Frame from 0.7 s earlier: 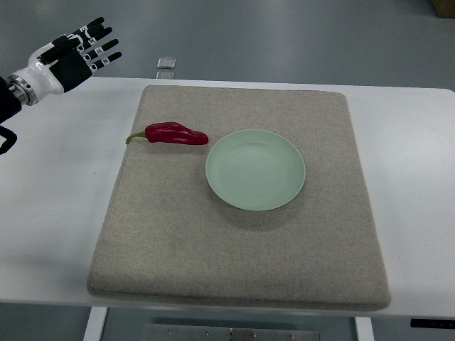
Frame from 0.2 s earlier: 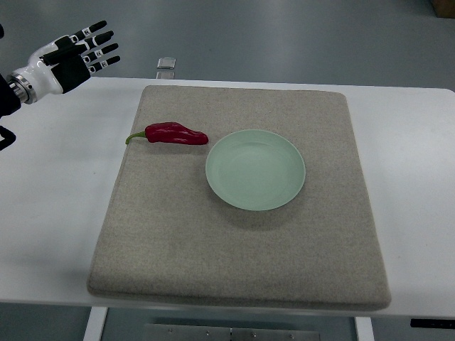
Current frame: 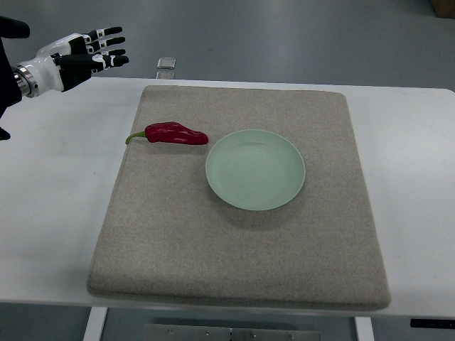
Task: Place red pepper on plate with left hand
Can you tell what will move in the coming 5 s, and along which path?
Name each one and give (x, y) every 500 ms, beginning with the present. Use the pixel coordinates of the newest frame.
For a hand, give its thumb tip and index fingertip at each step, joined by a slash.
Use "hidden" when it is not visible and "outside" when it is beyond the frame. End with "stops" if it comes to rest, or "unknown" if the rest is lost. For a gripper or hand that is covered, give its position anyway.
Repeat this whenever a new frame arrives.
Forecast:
red pepper: (173, 134) (173, 134) (173, 134) (174, 132) (174, 126) (192, 110) (228, 134) (248, 156) (254, 159) (257, 156) (257, 156)
black and white robot hand: (128, 60)/(122, 29) (144, 98)/(148, 60) (159, 135)/(175, 90) (168, 147)/(185, 110) (172, 136)/(181, 116) (196, 122)/(200, 101) (230, 145)/(239, 125) (243, 168)/(268, 140) (239, 158)/(269, 113) (222, 108)/(234, 59) (185, 57)/(176, 26)

